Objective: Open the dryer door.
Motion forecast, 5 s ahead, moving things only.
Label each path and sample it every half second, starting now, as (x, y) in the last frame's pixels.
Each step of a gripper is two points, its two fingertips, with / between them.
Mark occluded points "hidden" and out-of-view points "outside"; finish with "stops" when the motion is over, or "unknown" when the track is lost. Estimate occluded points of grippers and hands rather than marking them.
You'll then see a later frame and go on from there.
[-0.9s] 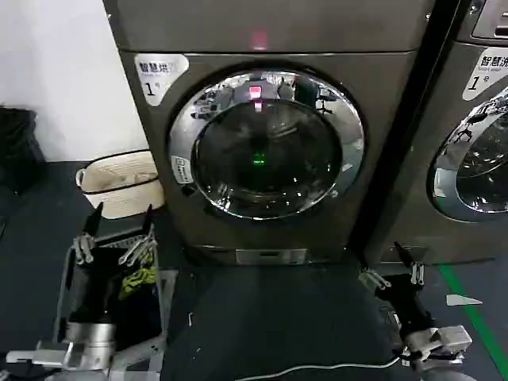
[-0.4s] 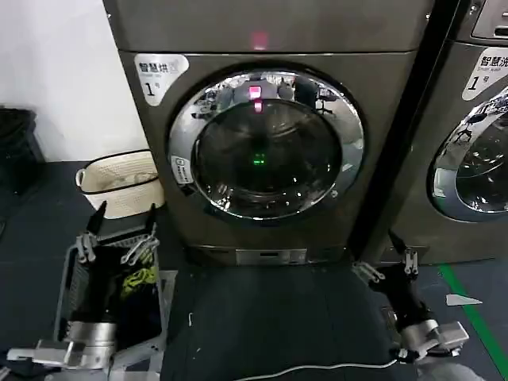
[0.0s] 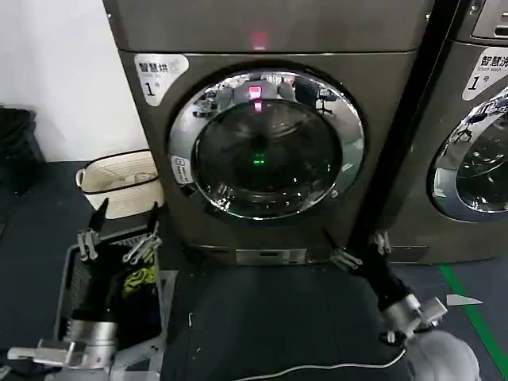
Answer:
round chrome-rimmed dryer door: (266, 146) (266, 146) (266, 146) (266, 146) (266, 146) (266, 146) (266, 146) (266, 146) (265, 150) (264, 161) (269, 176)
left gripper: (107, 198)/(156, 202) (105, 199)/(155, 203) (103, 199)/(154, 203) (102, 198)/(152, 203) (100, 198)/(152, 202) (99, 198)/(151, 203) (98, 198)/(149, 203) (97, 198)/(148, 203) (97, 198)/(149, 203) (80, 198)/(133, 200) (79, 196)/(129, 199)
right gripper: (323, 228)/(367, 212) (281, 214)/(311, 190) (246, 206)/(275, 182) (221, 196)/(252, 172) (199, 190)/(230, 165) (193, 189)/(221, 166) (186, 188)/(211, 166) (179, 187)/(202, 167) (176, 203)/(197, 178) (180, 234)/(196, 201) (202, 269)/(209, 227)

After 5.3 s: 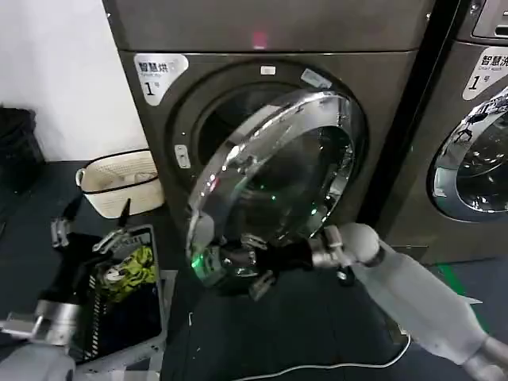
round chrome-rimmed dryer door: (274, 186) (299, 206) (335, 225) (388, 239) (436, 237) (453, 213) (456, 193) stops
left gripper: (82, 194)/(129, 198) (159, 190)/(195, 214) (237, 195)/(266, 232) (308, 207)/(338, 248) (367, 207)/(396, 252) (394, 201)/(422, 247) (408, 188)/(431, 226) (366, 206)/(380, 240) (311, 232)/(314, 263) (256, 258)/(248, 287) (202, 267)/(191, 289)
right gripper: (217, 291)/(218, 243) (291, 308)/(287, 256) (339, 303)/(341, 250) outside outside outside outside outside outside outside outside

